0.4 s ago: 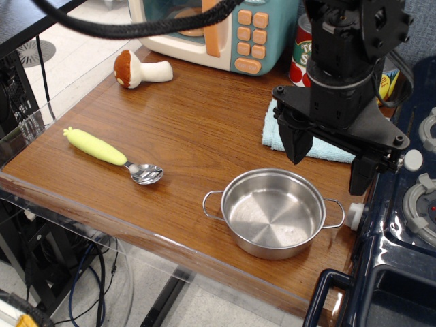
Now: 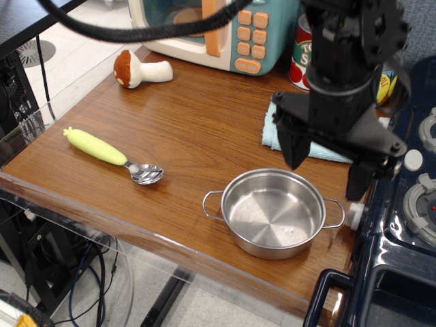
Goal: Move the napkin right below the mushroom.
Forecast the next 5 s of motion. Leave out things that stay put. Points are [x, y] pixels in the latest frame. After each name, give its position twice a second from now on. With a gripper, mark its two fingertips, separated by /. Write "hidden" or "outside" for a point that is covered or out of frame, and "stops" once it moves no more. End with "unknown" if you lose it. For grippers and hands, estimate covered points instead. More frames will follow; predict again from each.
light blue napkin: [314, 129] [314, 129] [314, 129] [314, 129] [300, 128] [265, 126] [227, 113] [198, 103] [191, 102] stops
black robot gripper: [293, 168]/[354, 200] [295, 153]/[350, 180] [297, 137]/[346, 160] [299, 122]/[342, 140] [283, 124]/[323, 140] [246, 123]/[287, 135] [210, 111]/[249, 119] [180, 102]/[220, 107] [172, 101]/[213, 105] [171, 73]/[214, 78] [165, 55]/[208, 62]

